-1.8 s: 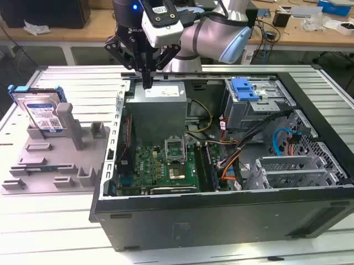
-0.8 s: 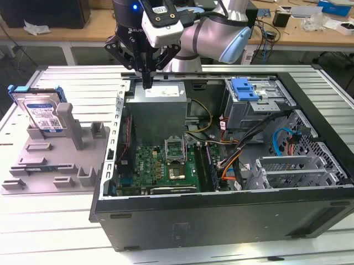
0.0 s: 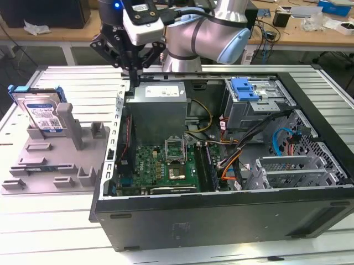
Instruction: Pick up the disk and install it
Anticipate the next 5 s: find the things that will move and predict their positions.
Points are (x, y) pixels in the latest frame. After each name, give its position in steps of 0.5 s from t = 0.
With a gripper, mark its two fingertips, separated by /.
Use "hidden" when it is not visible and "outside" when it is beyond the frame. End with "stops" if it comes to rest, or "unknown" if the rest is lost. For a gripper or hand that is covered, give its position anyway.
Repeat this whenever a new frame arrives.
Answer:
gripper: (138, 88)/(138, 88) (129, 86)/(129, 86) (119, 85)/(119, 85) (109, 85)/(108, 85) (94, 83)/(94, 83) (86, 82)/(85, 82) (78, 81)/(77, 81) (70, 80)/(69, 80) (60, 79)/(60, 79) (51, 78)/(51, 78) (42, 77)/(42, 77)

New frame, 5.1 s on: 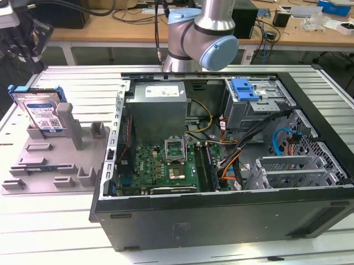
gripper: (40, 76)/(40, 76) (39, 76)/(39, 76) (39, 76)/(39, 76) (39, 76)/(39, 76) (39, 76)/(38, 76) (38, 76)/(38, 76) (38, 76)/(37, 76) (38, 76)/(37, 76) (38, 75)/(37, 75) (44, 73)/(31, 76) (48, 71)/(25, 76)

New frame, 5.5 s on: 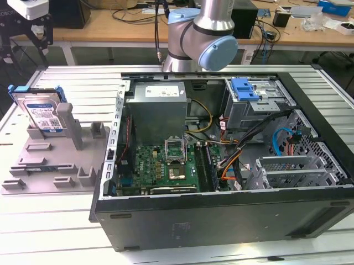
gripper: (47, 70)/(25, 77) (46, 70)/(25, 78) (45, 70)/(25, 78) (43, 69)/(24, 78) (42, 69)/(23, 78) (41, 69)/(23, 79) (39, 71)/(23, 81) (39, 72)/(24, 82) (38, 73)/(25, 84) stops

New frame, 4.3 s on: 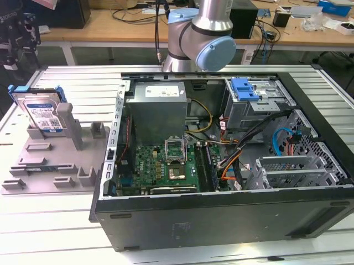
gripper: (37, 74)/(25, 85) (36, 75)/(26, 86) (36, 75)/(26, 86) (35, 75)/(24, 85) (35, 76)/(26, 87) (34, 77)/(25, 88) (30, 77)/(22, 88) (26, 78)/(18, 89) stops

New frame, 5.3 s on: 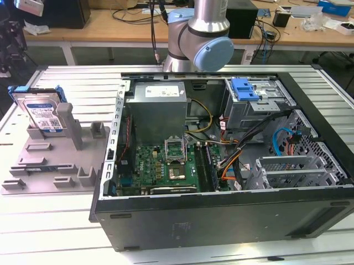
gripper: (27, 79)/(18, 90) (28, 80)/(18, 91) (28, 81)/(19, 92) (28, 83)/(19, 94) (29, 84)/(20, 96) (30, 86)/(21, 98) (30, 87)/(22, 99) (31, 88)/(22, 99) (32, 89)/(23, 100) stops

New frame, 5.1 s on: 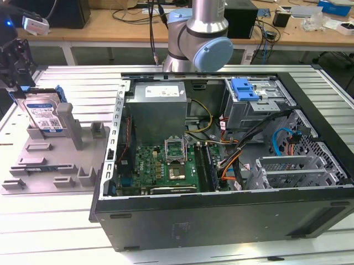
gripper: (33, 92)/(24, 103) (33, 93)/(25, 104) (34, 94)/(26, 106) (34, 96)/(27, 107) (35, 97)/(27, 108) (35, 99)/(29, 108) (35, 100)/(29, 109) stops

